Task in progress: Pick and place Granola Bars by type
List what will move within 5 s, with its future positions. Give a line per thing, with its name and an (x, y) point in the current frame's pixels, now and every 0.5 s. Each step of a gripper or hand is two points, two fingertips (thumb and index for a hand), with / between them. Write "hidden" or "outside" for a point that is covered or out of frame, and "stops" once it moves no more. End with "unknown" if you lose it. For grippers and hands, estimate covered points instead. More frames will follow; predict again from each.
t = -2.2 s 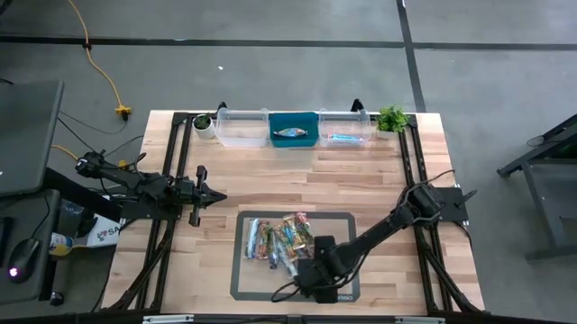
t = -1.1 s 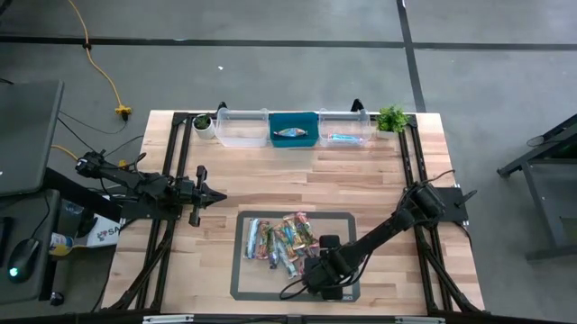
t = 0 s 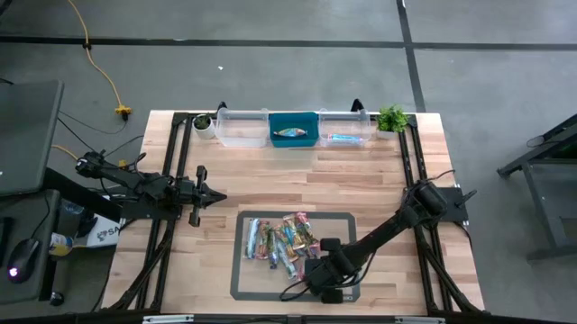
red-brown granola bar: (303, 266) (295, 272) (288, 261) (289, 228) (297, 160) (313, 98) (329, 86) hidden hidden (345, 126) (346, 129)
robot's right gripper: (325, 276)/(324, 272) (306, 286)/(306, 282) (285, 280)/(284, 275) (283, 245)/(283, 239) (287, 155)/(291, 151) (317, 100)/(321, 98) (338, 94)/(342, 92) (352, 117)/(354, 115) (353, 116)/(354, 113) (354, 125)/(354, 122) (355, 130)/(356, 128)

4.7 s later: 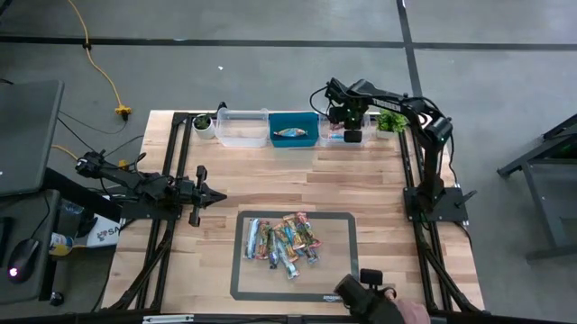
robot's right gripper: (354, 127)/(354, 124) (354, 133)/(354, 130) (354, 133)/(355, 129) (350, 135)/(351, 128) (338, 136)/(341, 130) (319, 165)/(322, 160) (302, 201)/(305, 194) (300, 219)/(307, 213) (307, 226)/(315, 220) (305, 234)/(315, 225) (304, 235)/(314, 227)

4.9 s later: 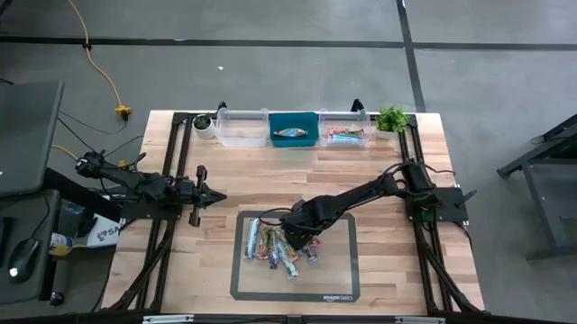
pink-red granola bar: (307, 229) (307, 229) (309, 229) (309, 223) (308, 216) hidden hidden hidden hidden (344, 125) (344, 128)
operator's hand: outside outside outside outside outside outside outside (382, 319)/(386, 307) (381, 311)/(382, 299) (379, 303)/(379, 291) (379, 303)/(380, 292)
robot's right gripper: (304, 236)/(314, 227) (307, 232)/(316, 225) (312, 230)/(319, 224) (314, 230)/(318, 227) (316, 219)/(317, 218) (311, 186)/(312, 185) (318, 147)/(319, 146) (339, 108)/(339, 107) (343, 112)/(343, 111) (349, 124)/(348, 123) (350, 127)/(350, 126)

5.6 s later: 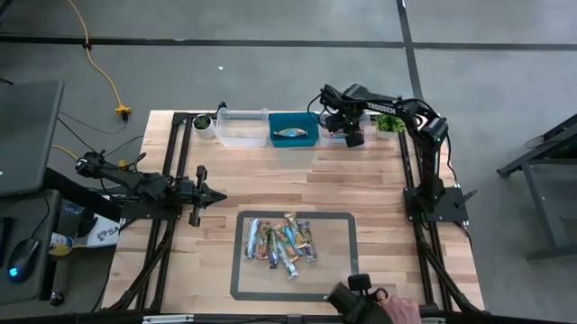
operator's hand: (380, 304)/(380, 293) (379, 306)/(383, 294) (379, 308)/(385, 295) (378, 313)/(386, 303) outside outside outside outside outside outside outside
robot's right gripper: (352, 129)/(352, 128) (352, 133)/(351, 127) (352, 131)/(352, 123) (348, 131)/(348, 122) (333, 136)/(337, 128) (319, 152)/(322, 145) (298, 179)/(298, 171) (280, 208)/(278, 198) (275, 243)/(272, 233) (290, 275)/(287, 264) (279, 283)/(278, 272)

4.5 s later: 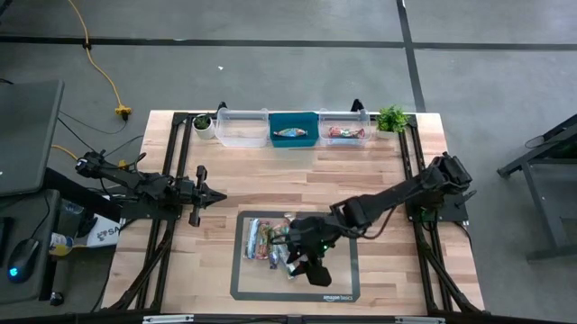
robot's right gripper: (290, 275)/(287, 264) (279, 283)/(278, 272) (268, 263)/(271, 253) (288, 249)/(294, 243) (292, 247)/(299, 241) (288, 235)/(299, 228) (290, 233)/(301, 226) (285, 229)/(297, 223) (285, 233)/(296, 227) (290, 231)/(297, 227) (290, 227)/(295, 224)

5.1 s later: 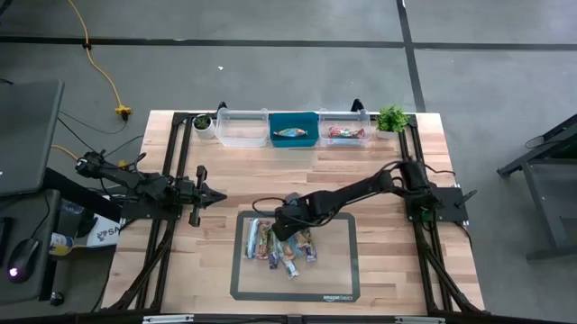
gold and silver granola bar: (296, 230) (293, 228) (281, 200) (268, 172) (269, 149) (278, 128) (287, 108) (291, 105) (293, 114) (295, 123) (296, 130)
robot's right gripper: (290, 225)/(295, 222) (289, 222)/(292, 220) (279, 217)/(281, 215) (257, 182)/(258, 180) (264, 125)/(266, 123) (286, 93)/(287, 91) (288, 92)/(289, 90) (287, 116)/(287, 114) (288, 117)/(288, 115) (298, 128)/(298, 126) (302, 133)/(302, 131)

